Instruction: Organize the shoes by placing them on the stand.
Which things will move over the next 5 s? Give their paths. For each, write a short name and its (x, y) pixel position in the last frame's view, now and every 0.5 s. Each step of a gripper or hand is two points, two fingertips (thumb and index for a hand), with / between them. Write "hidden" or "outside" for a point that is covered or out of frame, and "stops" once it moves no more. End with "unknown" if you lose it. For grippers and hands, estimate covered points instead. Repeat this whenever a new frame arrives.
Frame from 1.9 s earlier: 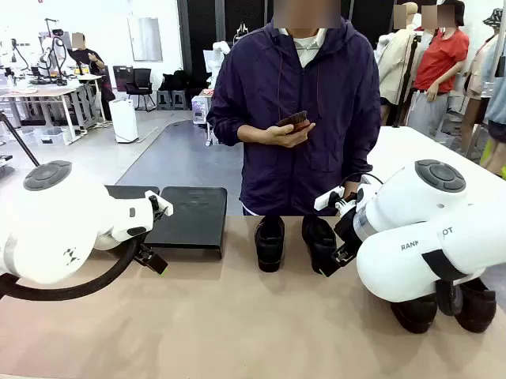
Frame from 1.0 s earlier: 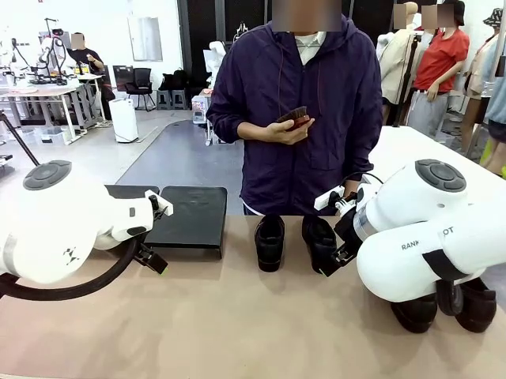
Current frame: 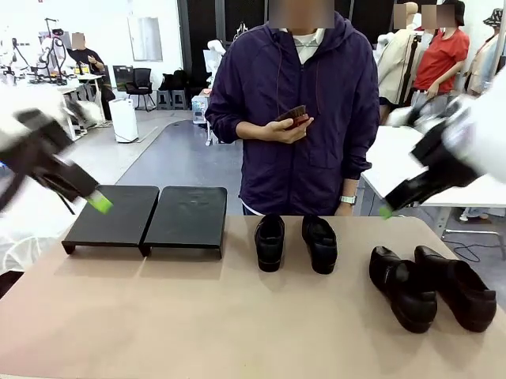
black leather shoe: (404, 289) (404, 289) (404, 289) (404, 289) (385, 260) (361, 223) (338, 187) (314, 150) (309, 148) stops
red-brown wooden shoe brush: (292, 118) (292, 116) (293, 117) (294, 120) (290, 120) (285, 119) (280, 117) (275, 116) (285, 109) (292, 123) (293, 123)
hand on the left: (293, 121)/(312, 118) (293, 120)/(314, 117) (294, 121)/(315, 119) (295, 124)/(316, 122) (291, 123)/(312, 122) (286, 122)/(306, 120) (280, 120)/(301, 118) (275, 118)/(295, 116) (280, 99)/(293, 110) (305, 113)/(301, 123) (305, 112)/(301, 122)
hand on the right: (334, 219)/(338, 227) (334, 218)/(338, 227) (325, 212)/(330, 217) (387, 220)/(397, 237) (386, 204)/(396, 227) (364, 181)/(373, 207) (342, 158)/(350, 188) (320, 136)/(327, 168) (318, 133)/(323, 166) stops
robot's left gripper: (106, 209)/(81, 201) outside outside stops
robot's right gripper: (415, 204)/(382, 214) outside outside outside outside outside outside outside outside outside/(479, 160) (403, 162)/(374, 172)

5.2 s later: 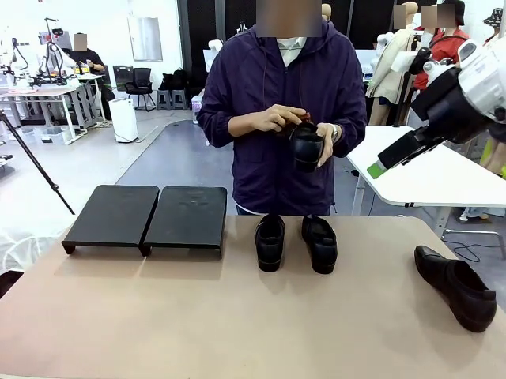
black leather shoe: (306, 147) (308, 152) (311, 155) (344, 173) (382, 217) (406, 280) (406, 284) (406, 288) (406, 293) stops
red-brown wooden shoe brush: (294, 122) (274, 116) (271, 116) (277, 120) (285, 124) (290, 131) (289, 127) (288, 124) (287, 120) (284, 117) (280, 115)
hand on the left: (304, 111)/(301, 122) (272, 113)/(286, 121) (266, 116)/(284, 123) (271, 119)/(290, 127) (278, 123)/(297, 133) (282, 130)/(300, 141) (282, 126)/(300, 136) (282, 123)/(300, 132) (282, 120)/(300, 127) (279, 117)/(297, 124) (276, 114)/(294, 121)
hand on the right: (317, 133)/(319, 166) (318, 139)/(321, 170) (321, 142)/(325, 174) (356, 159)/(364, 194) (402, 208)/(412, 244) (430, 277)/(440, 304) (405, 245)/(408, 267) (381, 213)/(377, 231) (356, 182)/(345, 194) (342, 190)/(337, 201) (331, 209)/(335, 218)
robot's right gripper: (400, 162)/(371, 172) (399, 164)/(371, 174) (392, 171)/(364, 181) (420, 163)/(391, 173) outside outside outside outside outside outside (390, 188)/(346, 190)

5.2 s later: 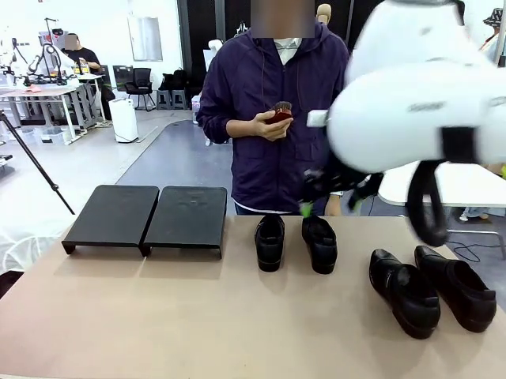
black leather shoe: (270, 242) (270, 242) (270, 242) (270, 242) (270, 242) (269, 242) (268, 242) (266, 238) (263, 221) (254, 237) (228, 264)
red-brown wooden shoe brush: (278, 114) (278, 113) (278, 113) (279, 114) (278, 116) (280, 117) (289, 117) (296, 118) hidden hidden hidden
hand on the left: (274, 113)/(293, 119) (274, 113)/(292, 119) (274, 112)/(292, 119) (275, 114)/(292, 120) (275, 116)/(292, 123) (276, 117)/(294, 123) (285, 117)/(302, 124) (293, 118)/(310, 126) (296, 122)/(313, 129) outside outside
hand on the right: (327, 216)/(334, 225) (327, 216)/(334, 224) (328, 215)/(335, 224) (328, 215)/(335, 223) (328, 215)/(334, 223) (330, 214)/(336, 223) (333, 214)/(339, 223) (343, 210)/(347, 221) (388, 205)/(387, 220) (465, 241)/(473, 259) (481, 262)/(493, 283)
robot's right gripper: (344, 213)/(301, 215) (323, 221)/(281, 222) (308, 230)/(271, 230) (298, 234)/(265, 232) (298, 241)/(268, 235) (291, 245)/(267, 241) (283, 245)/(274, 244) (278, 243)/(277, 242) (282, 207)/(281, 207) (278, 222)/(276, 222) (236, 288)/(233, 288)

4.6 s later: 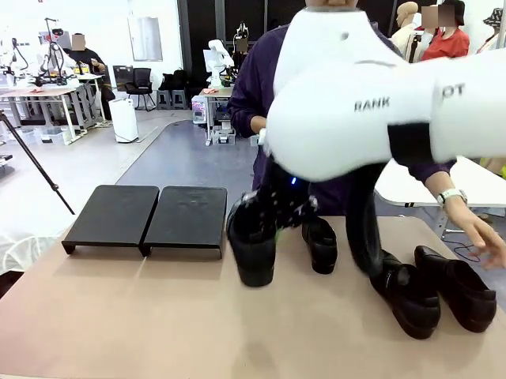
black leather shoe: (252, 240) (222, 270) (191, 299) (181, 313) (186, 316) (190, 320) stops
black leather shoe: (458, 288) (458, 288) (458, 288) (458, 288) (458, 288) (458, 288) (468, 267) (461, 218) (425, 171) (375, 155) (337, 145)
red-brown wooden shoe brush: hidden hidden (303, 123) (303, 124) (303, 125) (304, 125) hidden (303, 122) (300, 119) (288, 118) (277, 116)
hand on the left: outside outside (297, 122)/(315, 133) (297, 122)/(315, 134) (297, 123)/(315, 134) (297, 124)/(315, 135) (295, 123)/(314, 135) (295, 122)/(314, 132) (295, 118)/(313, 128) (284, 117)/(301, 126) (273, 115)/(291, 123)
hand on the right: (480, 248)/(490, 267) (482, 265)/(494, 287) (483, 283)/(497, 306) (484, 290)/(498, 313) (484, 290)/(498, 312) (484, 291)/(497, 310) (493, 262)/(503, 285) (485, 204)/(498, 229) (439, 149)/(453, 179) (384, 134)/(399, 168) (342, 124)/(357, 161)
robot's right gripper: (273, 237)/(271, 237) (227, 294)/(225, 294) (195, 306)/(193, 306) (204, 316)/(202, 316) (208, 319)/(197, 319) (218, 304)/(187, 303) (268, 251)/(219, 247) (364, 245)/(307, 236) (364, 246)/(308, 237) outside/(471, 182) outside

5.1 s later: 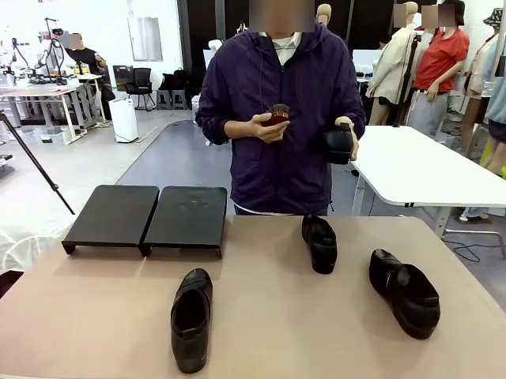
red-brown wooden shoe brush: (275, 115) (273, 115) (277, 114) (284, 112) (295, 117) (306, 123) stops
hand on the left: (271, 114)/(289, 122) (269, 114)/(287, 122) (273, 111)/(290, 121) (281, 107)/(296, 119) (298, 110)/(306, 122) (317, 114)/(317, 125) (325, 115)/(320, 125) (325, 117)/(320, 126) (324, 118)/(319, 126) (322, 117)/(319, 125) (320, 116)/(317, 124)
hand on the right: (338, 124)/(353, 160) (334, 125)/(349, 161) (333, 127)/(346, 163) (334, 129)/(344, 165) (337, 129)/(347, 166) (342, 128)/(350, 166) (340, 129)/(346, 167) stops
robot's left gripper: outside outside outside outside outside (168, 250)/(119, 257) (218, 294)/(168, 301) (218, 301)/(167, 308) (225, 291)/(181, 299) (235, 309)/(194, 314) (235, 312)/(199, 318)

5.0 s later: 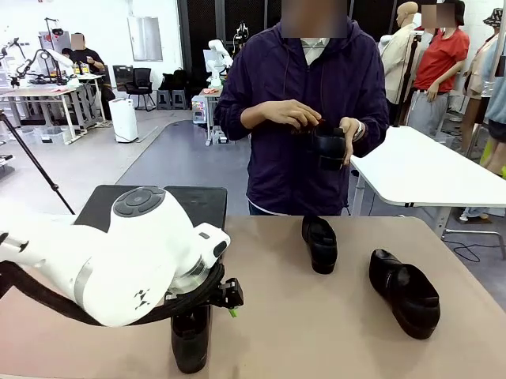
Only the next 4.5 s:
black leather shoe: (191, 321) (191, 321) (193, 321) (180, 304) (156, 277) (131, 250) (121, 245) (69, 203) (68, 207) (67, 210)
robot's left gripper: (235, 312)/(199, 318) (224, 316)/(207, 318) (212, 318)/(210, 318) (197, 295)/(196, 295) (142, 240)/(140, 239) (145, 246)/(143, 246) (136, 239)/(134, 239) (81, 200)/(79, 200) (73, 210)/(72, 210) (74, 211)/(72, 211)

